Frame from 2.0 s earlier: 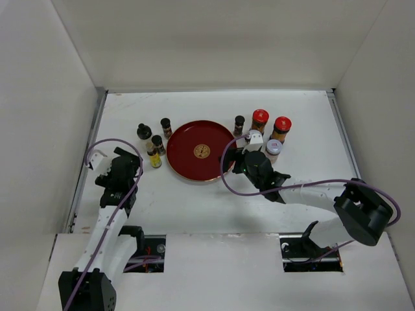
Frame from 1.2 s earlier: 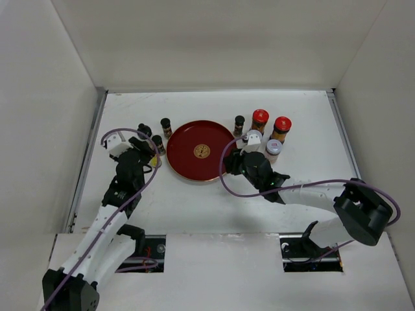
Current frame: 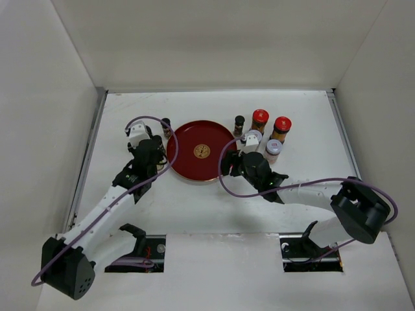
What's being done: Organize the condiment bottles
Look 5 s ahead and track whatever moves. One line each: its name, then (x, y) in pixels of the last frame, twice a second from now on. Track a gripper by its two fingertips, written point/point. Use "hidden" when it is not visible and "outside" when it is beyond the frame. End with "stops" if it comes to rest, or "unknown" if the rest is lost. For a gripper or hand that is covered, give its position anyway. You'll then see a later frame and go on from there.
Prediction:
yellow-label sauce bottle: (156, 156) (183, 133) (193, 121) hidden (193, 121) stops
robot's left gripper: (146, 150)/(154, 147) (173, 122)/(181, 120) (187, 113)/(194, 111) (184, 112)/(201, 109) (169, 109)/(181, 105) (159, 123)/(175, 119) (161, 122)/(172, 119) (160, 120)/(169, 117) (170, 111)/(180, 108) (178, 124)/(188, 122) (176, 127)/(190, 124)

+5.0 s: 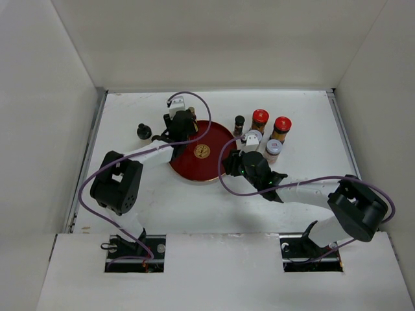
robot's left gripper: (177, 126)/(189, 124) (166, 128)/(183, 124) (149, 142)/(164, 136) (150, 141)/(162, 137) (151, 135)/(161, 132) (168, 133)/(178, 130) (170, 136)/(180, 133) (159, 132)/(176, 126) (136, 134)/(154, 124) (135, 131)/(151, 123) (137, 136)/(150, 130)

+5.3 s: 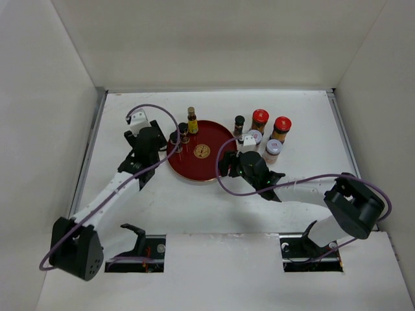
robot's left gripper: (142, 139)/(157, 133) (167, 149)/(183, 148) (171, 152)/(185, 150) (165, 151)/(189, 147) (145, 146)/(165, 136) (138, 159)/(145, 151) (144, 161)/(152, 153) stops
robot's right gripper: (217, 163)/(230, 161) (217, 163)/(230, 161) (217, 163)/(230, 161) (218, 161)/(232, 159) (228, 155)/(230, 154) (250, 118)/(260, 120) (250, 110)/(270, 111) (253, 115)/(272, 116) (252, 120)/(268, 121) (257, 111)/(273, 112) (240, 102)/(257, 101)

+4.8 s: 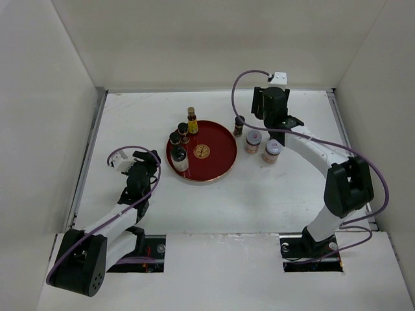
small black-capped spice jar: (239, 126) hidden hidden (239, 126) hidden (239, 126) (239, 126) (239, 126) (222, 126) (198, 140) (193, 142)
robot's right gripper: (257, 101)/(274, 102) (205, 120)/(222, 116) (197, 131)/(212, 126) (202, 122)/(218, 118) (221, 101)/(234, 100) (235, 115)/(250, 115) (233, 117)/(245, 116) (236, 119)/(245, 119) (217, 120)/(227, 119) (191, 135)/(200, 132) (187, 139)/(201, 134)

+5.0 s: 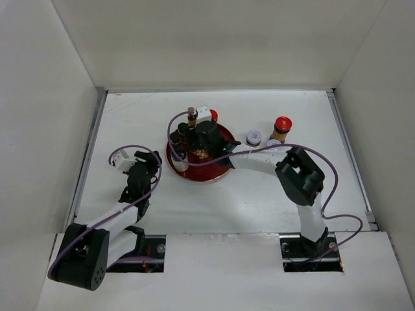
white-lidded jar: (253, 142) hidden (253, 142) (253, 142) hidden (220, 140) stops
white-lidded jar: (272, 152) (272, 152) hidden hidden (272, 152) (272, 152) (272, 152) (272, 152) (272, 152) hidden (200, 161)
robot's right gripper: (187, 139)/(202, 134) (225, 129)/(241, 128) (244, 135)/(263, 135) (246, 137)/(261, 137) (234, 132)/(249, 131) (214, 137)/(228, 135) (235, 126)/(256, 127) (265, 144)/(286, 150) (264, 147)/(279, 150) (211, 146)/(226, 143) (191, 158)/(207, 153)

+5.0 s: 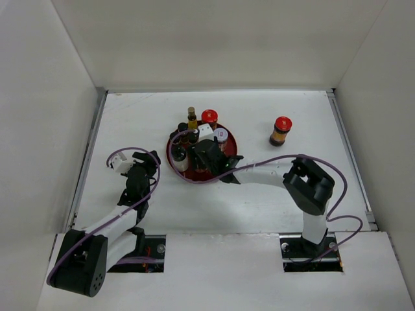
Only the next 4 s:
red-lidded sauce jar: (280, 131) (280, 131) (280, 131) (280, 131) (267, 133) (242, 139) (221, 155) stops
robot's left gripper: (146, 160)/(154, 151) (146, 161)/(154, 151) (147, 161)/(155, 151) (147, 161)/(155, 152) (147, 161)/(156, 152) (147, 161)/(155, 152) (145, 163)/(156, 150) (139, 164)/(152, 148) (132, 166)/(145, 147)
robot's right gripper: (191, 158)/(207, 153) (212, 132)/(233, 128) (275, 118)/(296, 124) (273, 120)/(292, 125) (273, 125)/(289, 129) (230, 134)/(247, 133) (212, 150)/(228, 146) (214, 137)/(236, 134) (247, 145)/(268, 149)

